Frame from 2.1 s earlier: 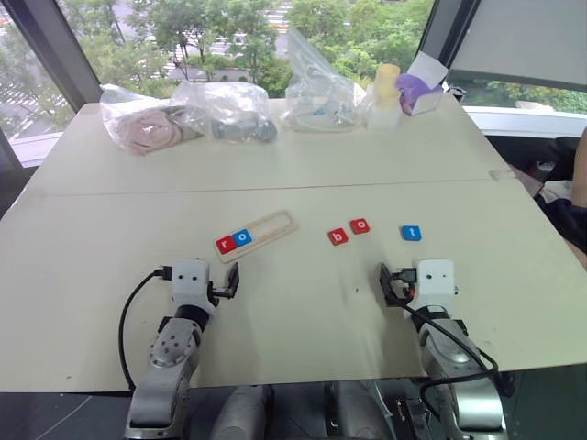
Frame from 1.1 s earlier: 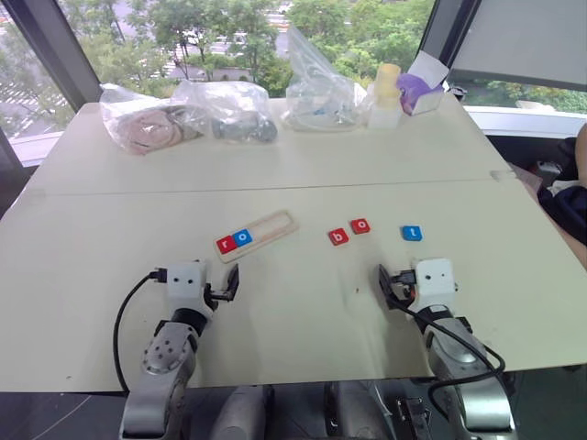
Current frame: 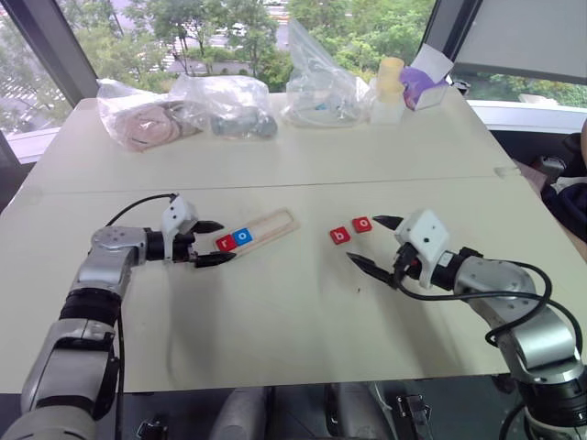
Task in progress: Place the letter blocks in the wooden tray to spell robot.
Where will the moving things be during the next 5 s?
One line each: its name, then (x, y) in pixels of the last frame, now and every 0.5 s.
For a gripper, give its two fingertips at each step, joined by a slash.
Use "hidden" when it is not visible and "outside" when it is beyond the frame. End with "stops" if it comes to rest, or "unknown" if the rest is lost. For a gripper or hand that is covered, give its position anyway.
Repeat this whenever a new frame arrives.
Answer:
wooden tray: (256, 235) (256, 235) (256, 235) (270, 252) (288, 274) (298, 290) (295, 298) stops
red letter r block: (226, 243) (226, 243) (226, 243) (239, 257) (255, 275) (262, 290) (260, 297) (254, 298) stops
blue letter o block: (242, 236) (242, 236) (242, 236) (257, 252) (277, 272) (286, 287) (284, 294) stops
red letter b block: (339, 236) (339, 236) (339, 236) (339, 236) (339, 236) (337, 236) (331, 235) (323, 232) (324, 230) (326, 225) (327, 225)
red letter o block: (361, 225) (361, 225) (361, 225) (361, 225) (361, 225) (359, 225) (352, 224) (344, 222) stops
left gripper: (225, 226)/(237, 254) (227, 228)/(239, 256) (230, 230)/(241, 259) (242, 244)/(250, 276) (257, 262)/(261, 296) (265, 275)/(267, 312) (262, 281)/(264, 324) (232, 287)/(239, 329) (229, 289)/(239, 331) (231, 284)/(242, 325) (233, 283)/(244, 324)
right gripper: (371, 218)/(346, 252) (372, 218)/(346, 253) (373, 218)/(347, 252) (367, 219)/(344, 255) (358, 220)/(341, 258) (350, 222)/(339, 259) (336, 222)/(332, 257) (326, 219)/(324, 249) (317, 226)/(314, 238) (319, 225)/(316, 237) (325, 206)/(323, 235)

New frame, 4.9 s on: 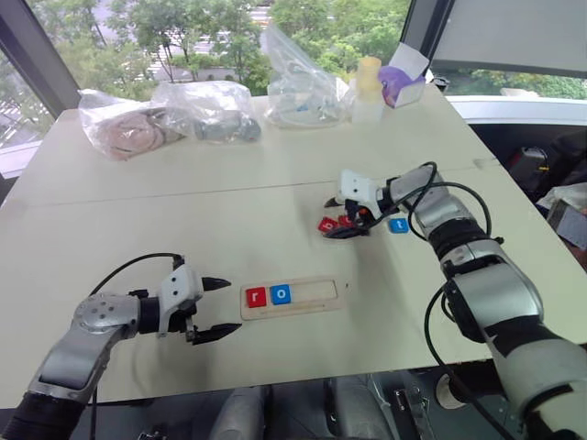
red letter b block: (327, 225) (327, 225) (324, 223) (326, 223) (319, 222) (315, 221) (316, 220) (319, 221) (319, 221) (316, 221) (316, 225)
left gripper: (232, 283)/(243, 324) (235, 284)/(246, 324) (236, 283)/(248, 324) (238, 281)/(250, 322) (238, 280)/(250, 321) (238, 282)/(251, 322) (238, 281)/(251, 321) (240, 280)/(255, 320) (244, 281)/(258, 322) stops
right gripper: (324, 206)/(322, 236) (327, 204)/(328, 235) (316, 206)/(317, 236) (328, 202)/(328, 231) (318, 201)/(318, 230) (311, 205)/(309, 232) (304, 216)/(302, 225) (311, 207)/(304, 232) (330, 203)/(326, 229) (322, 201)/(318, 229) (316, 207)/(313, 235)

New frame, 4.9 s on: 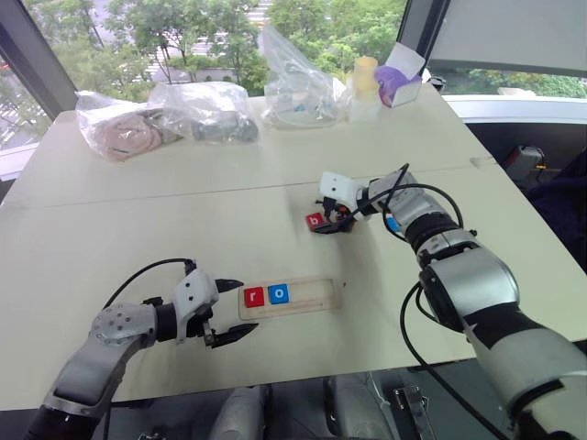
red letter b block: (315, 221) (322, 243) (329, 265) (318, 286) (310, 288) (305, 291) (304, 291) (304, 291) (304, 291) (304, 291) (298, 291)
left gripper: (245, 284)/(260, 324) (248, 282)/(260, 323) (252, 279)/(261, 323) (259, 271)/(268, 315) (263, 269)/(273, 312) (266, 268)/(277, 310) (267, 268)/(279, 309) stops
right gripper: (315, 202)/(311, 230) (320, 228)/(320, 253) (325, 254)/(329, 275) (312, 275)/(315, 296) (305, 277)/(307, 299) (300, 280)/(300, 301) (299, 273)/(295, 307) (303, 263)/(297, 302) (306, 255)/(302, 296) (317, 247)/(311, 287) (313, 252)/(308, 292)

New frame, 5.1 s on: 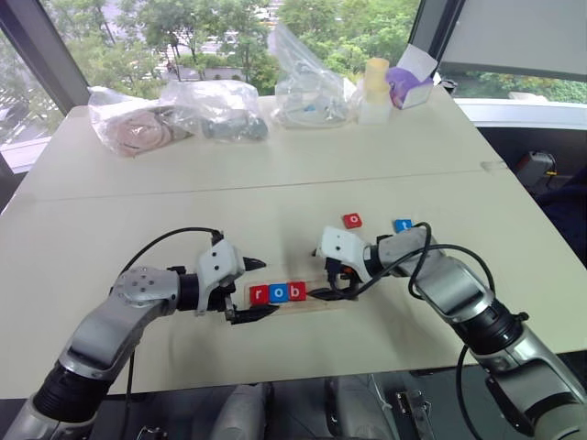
red letter o block: (352, 221) (351, 221) (351, 221) (351, 221) (353, 226) (368, 258) (375, 275) (376, 279) stops
left gripper: (267, 264)/(280, 306) (267, 266)/(280, 307) (270, 262)/(283, 303) (271, 262)/(284, 303) (272, 262)/(285, 303) (272, 264)/(286, 306) (274, 266)/(288, 308) stops
right gripper: (311, 254)/(306, 293) (349, 214)/(334, 248) (374, 191)/(344, 215) (364, 198)/(335, 221) (354, 217)/(340, 229) (369, 247)/(357, 262) (376, 264)/(365, 278) (380, 263)/(372, 287) (384, 257)/(382, 297) (377, 258)/(382, 298) (368, 270)/(369, 291)

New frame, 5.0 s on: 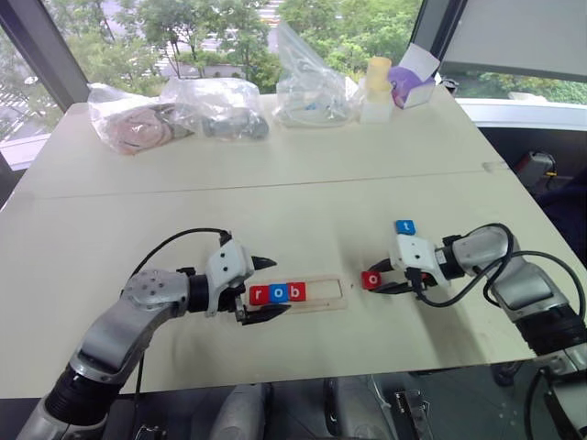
red letter o block: (371, 280) (349, 283) (327, 286) (318, 288) stops
blue letter t block: (405, 227) (406, 227) (406, 227) (406, 227) hidden (405, 227) (406, 227) (406, 227) (405, 226) (396, 254) (386, 287)
right gripper: (368, 270)/(369, 291) (346, 273)/(346, 294) (324, 276)/(324, 297) (314, 268)/(316, 313) (322, 236)/(317, 275) (323, 238)/(317, 278) (365, 223)/(349, 256) (406, 208)/(382, 234) (406, 216)/(391, 228) (400, 243)/(388, 257) (395, 268)/(365, 291)

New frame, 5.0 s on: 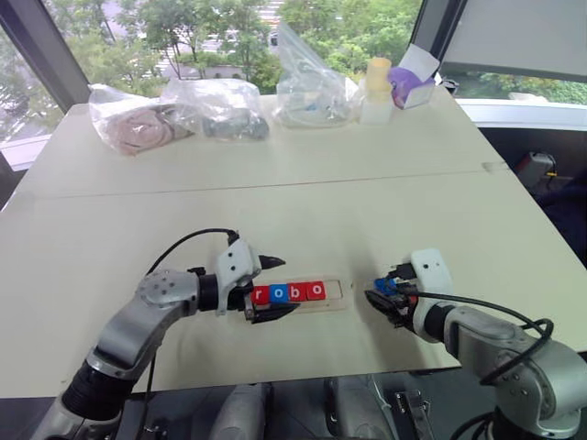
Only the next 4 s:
blue letter t block: (386, 287) (388, 288) (387, 287) (373, 282) (357, 285) (341, 289) (330, 291) stops
right gripper: (395, 268)/(365, 291) (404, 257)/(393, 296) (384, 266)/(384, 302) (371, 273)/(373, 293) (355, 275)/(356, 296) (339, 278)/(340, 300) (327, 279)/(327, 304) (329, 265)/(332, 302) (338, 250)/(340, 294)

